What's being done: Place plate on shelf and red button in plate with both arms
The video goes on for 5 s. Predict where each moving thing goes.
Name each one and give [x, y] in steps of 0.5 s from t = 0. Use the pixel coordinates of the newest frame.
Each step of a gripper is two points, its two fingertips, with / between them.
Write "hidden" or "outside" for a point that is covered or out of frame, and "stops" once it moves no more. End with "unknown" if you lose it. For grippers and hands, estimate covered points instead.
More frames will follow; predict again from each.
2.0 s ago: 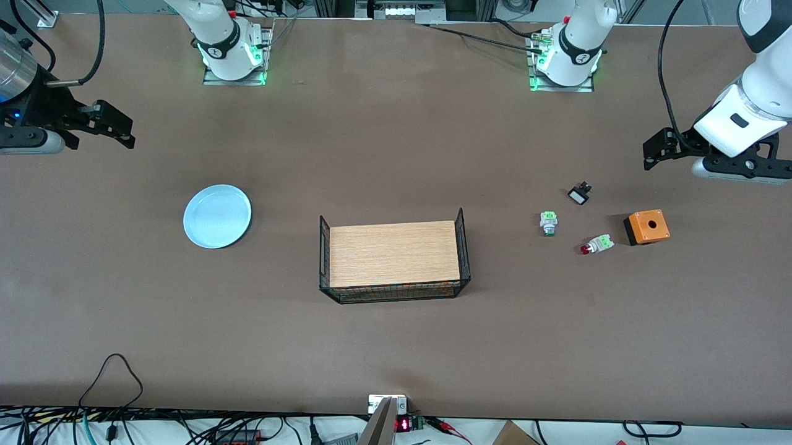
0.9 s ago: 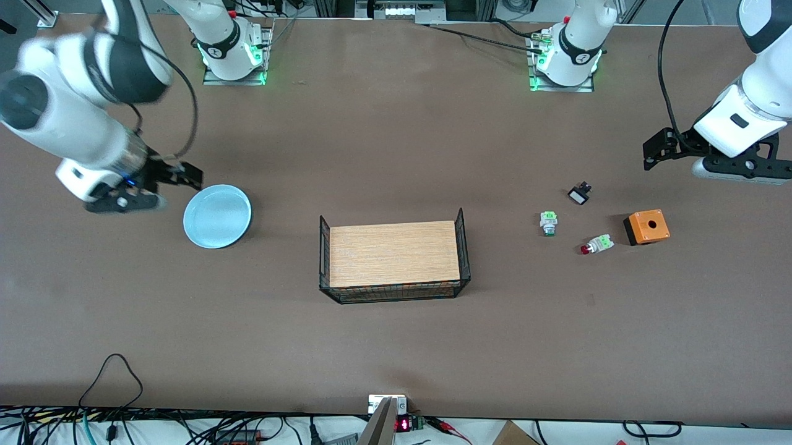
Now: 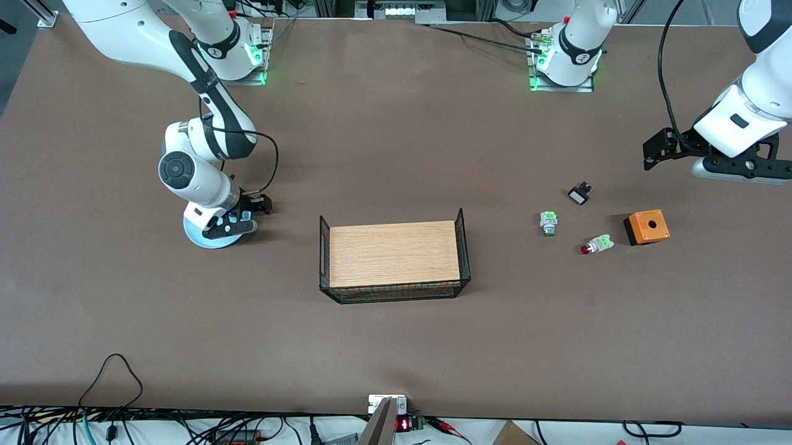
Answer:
light blue plate: [217, 216] [219, 223] [218, 233] [221, 243] [237, 246] [261, 238] [317, 219] [355, 218] [380, 231] [392, 237] [392, 237]
robot's left gripper: [647, 167]/[696, 171] [647, 167]/[696, 171] [647, 165]/[696, 170] [634, 162]/[683, 168] [632, 152]/[681, 159] [619, 148]/[667, 156] [590, 139]/[636, 151] [632, 146]/[682, 153] [632, 147]/[682, 154] [621, 153]/[667, 161] [612, 201]/[651, 215]
robot's right gripper: [240, 216]/[265, 212] [249, 216]/[252, 214] [246, 219]/[247, 219] [242, 223]/[243, 223] [264, 219]/[266, 218] [287, 204]/[288, 203] [337, 179]/[338, 178] [389, 179]/[390, 178] [403, 196]/[403, 195] [402, 208]/[403, 205] [397, 219]/[407, 198]

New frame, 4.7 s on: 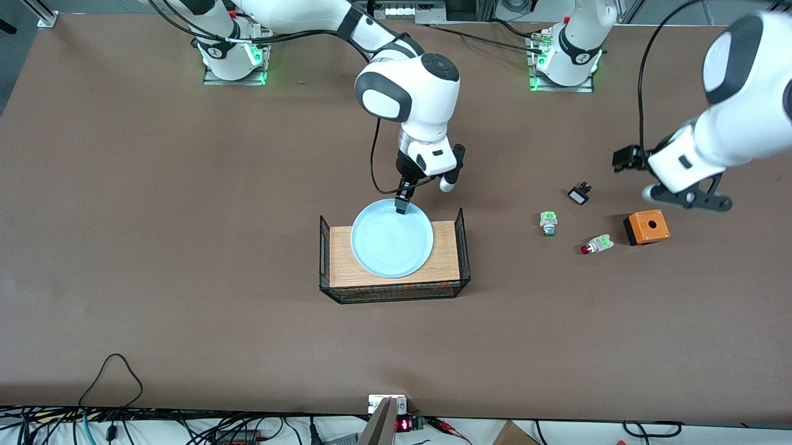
red push button: [598, 245] [598, 245] [598, 245] [598, 245] [598, 245] hidden hidden hidden hidden hidden [401, 245]
robot's left gripper: [617, 168]/[662, 176] [605, 216]/[639, 235] [585, 237]/[609, 264] [588, 230]/[608, 257] [591, 238]/[599, 250] [593, 225]/[604, 238] [531, 187]/[548, 196] [429, 206]/[447, 210] [393, 238]/[409, 240] [385, 239]/[416, 244] [461, 203]/[505, 204]
robot's right gripper: [400, 213]/[404, 202] [387, 218]/[405, 192] [289, 211]/[331, 189] [181, 201]/[234, 188] [117, 170]/[168, 166] [98, 139]/[150, 140] [87, 147]/[137, 148] [79, 146]/[128, 147] [72, 126]/[123, 126] [85, 139]/[134, 139] [83, 140]/[132, 140]

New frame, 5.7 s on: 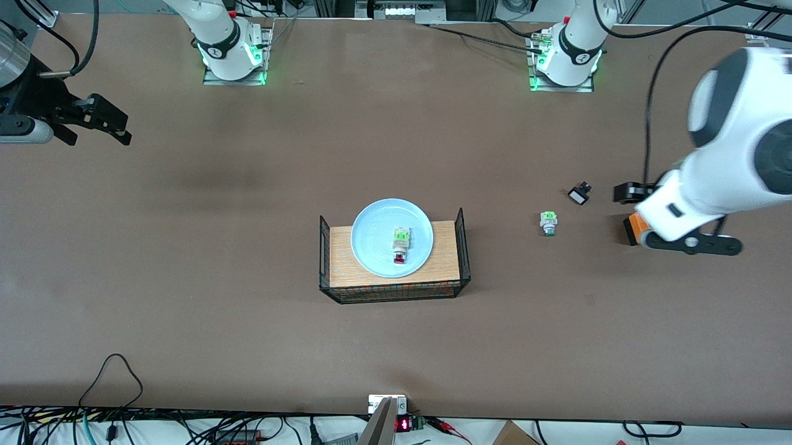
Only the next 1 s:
robot's left gripper: [624, 199]/[676, 202] [652, 198]/[702, 200] [675, 191]/[727, 191]

